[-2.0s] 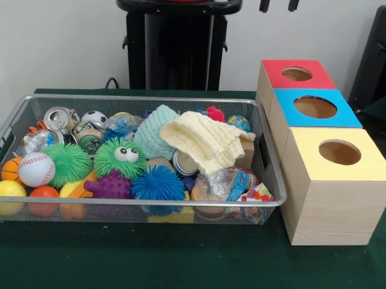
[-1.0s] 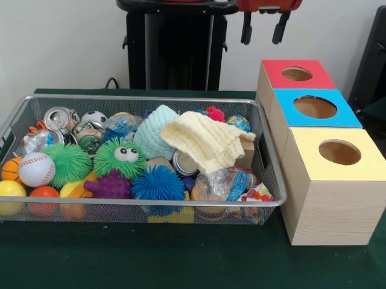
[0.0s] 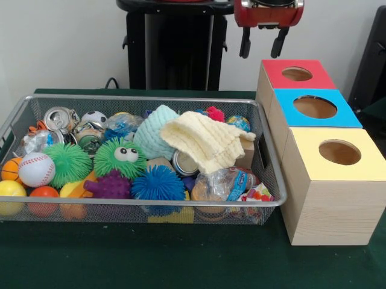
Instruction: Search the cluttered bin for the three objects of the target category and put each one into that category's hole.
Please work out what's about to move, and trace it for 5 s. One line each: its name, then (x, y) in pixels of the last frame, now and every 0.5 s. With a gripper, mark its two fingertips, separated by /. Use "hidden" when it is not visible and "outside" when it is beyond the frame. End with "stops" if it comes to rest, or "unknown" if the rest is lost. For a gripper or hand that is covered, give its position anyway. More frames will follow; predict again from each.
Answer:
gripper: (266, 56)/(244, 57) (274, 37)/(253, 31) outside (235, 10)/outside (233, 24)/(214, 9) (250, 27)/(231, 13) (256, 51)/(236, 38) (275, 81)/(254, 68) (297, 115)/(273, 101) (290, 123)/(266, 110) (281, 151)/(256, 136)

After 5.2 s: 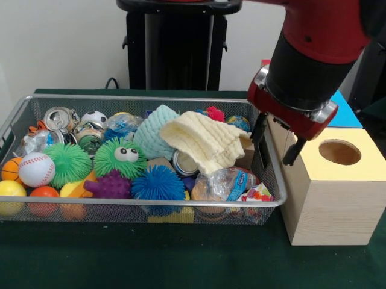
gripper: (278, 157)/(254, 142) (250, 161)/(228, 144) (221, 154)/(200, 136) (277, 118)/(252, 104) (336, 112)/(301, 104) (269, 131)/(239, 122) (253, 120)/(228, 107) (257, 118)/(233, 105) (252, 124)/(228, 111) (223, 174)/(202, 160) (219, 196)/(199, 183)

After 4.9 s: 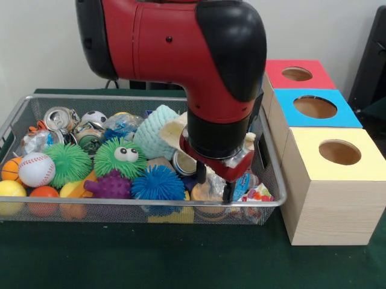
gripper: (217, 194)/(198, 181) (232, 180)/(211, 167) (237, 160)/(215, 148) (242, 164)/(219, 152) (240, 177)/(219, 166) (234, 176)/(212, 164) (223, 178)/(201, 165) (222, 186)/(200, 173) (224, 196)/(202, 184) (224, 196)/(202, 183) (218, 179)/(196, 166)

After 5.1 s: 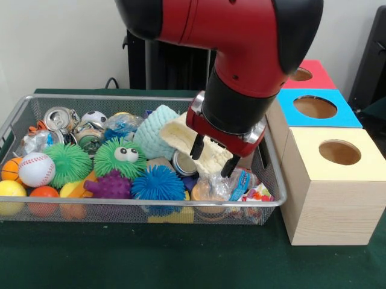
gripper: (216, 172)/(193, 160) (222, 171)/(198, 159) (242, 134)/(219, 123) (276, 96)/(253, 84) (274, 88)/(252, 75) (239, 110)/(219, 96) (243, 110)/(223, 96) (260, 95)/(239, 82) (233, 124)/(211, 112) (221, 140)/(198, 131) (245, 125)/(222, 117)

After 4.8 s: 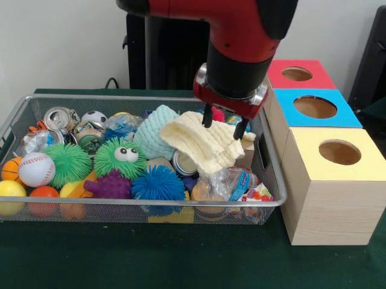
gripper: (229, 135)/(206, 127) (265, 121)/(241, 114) (280, 138)/(252, 131) (300, 103)/(265, 97) (287, 74)/(259, 66) (290, 64)/(264, 53) (290, 57)/(266, 45) (276, 59)/(254, 46) (242, 91)/(222, 76) (211, 115)/(192, 99) (217, 116)/(198, 100)

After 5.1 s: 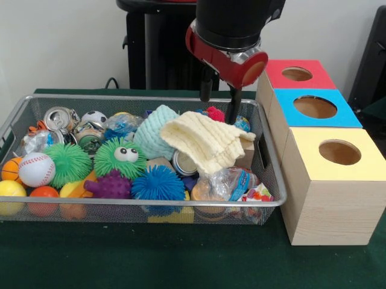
gripper: (220, 116)/(201, 100) (228, 126)/(209, 111) (228, 137)/(208, 121) (189, 129)/(171, 113) (169, 120)/(152, 104) (204, 99)/(184, 84) (234, 88)/(212, 74) (229, 107)/(209, 93) (230, 138)/(211, 124) (229, 163)/(210, 149) (229, 167)/(211, 153)

